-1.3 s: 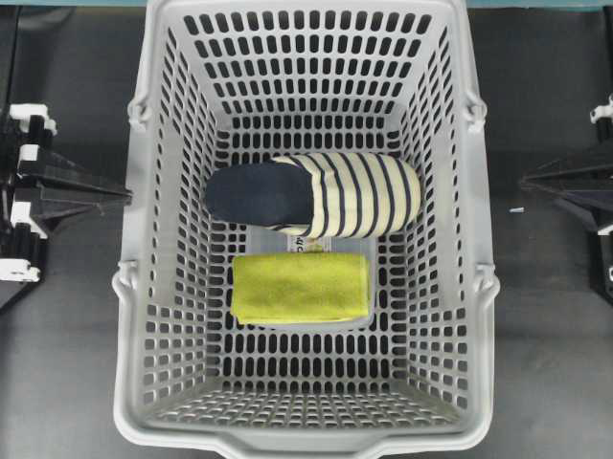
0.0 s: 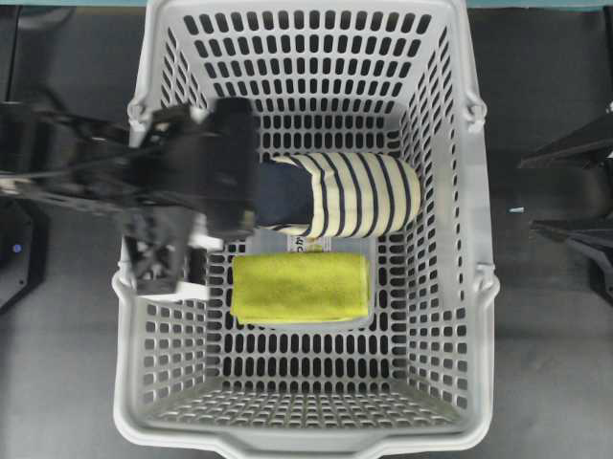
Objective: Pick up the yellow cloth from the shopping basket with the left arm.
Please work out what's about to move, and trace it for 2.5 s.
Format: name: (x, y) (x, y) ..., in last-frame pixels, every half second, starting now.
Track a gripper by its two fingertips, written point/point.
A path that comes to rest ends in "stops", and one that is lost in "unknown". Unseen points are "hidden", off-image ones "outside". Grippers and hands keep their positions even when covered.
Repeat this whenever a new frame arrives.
yellow cloth: (300, 287) (300, 287) (300, 287) (297, 288) (299, 278) (297, 266)
left gripper: (184, 163)/(184, 247) (282, 215)/(271, 295) (287, 247)/(284, 320) (281, 268)/(279, 297) (280, 257)/(278, 273) (274, 235)/(272, 250)

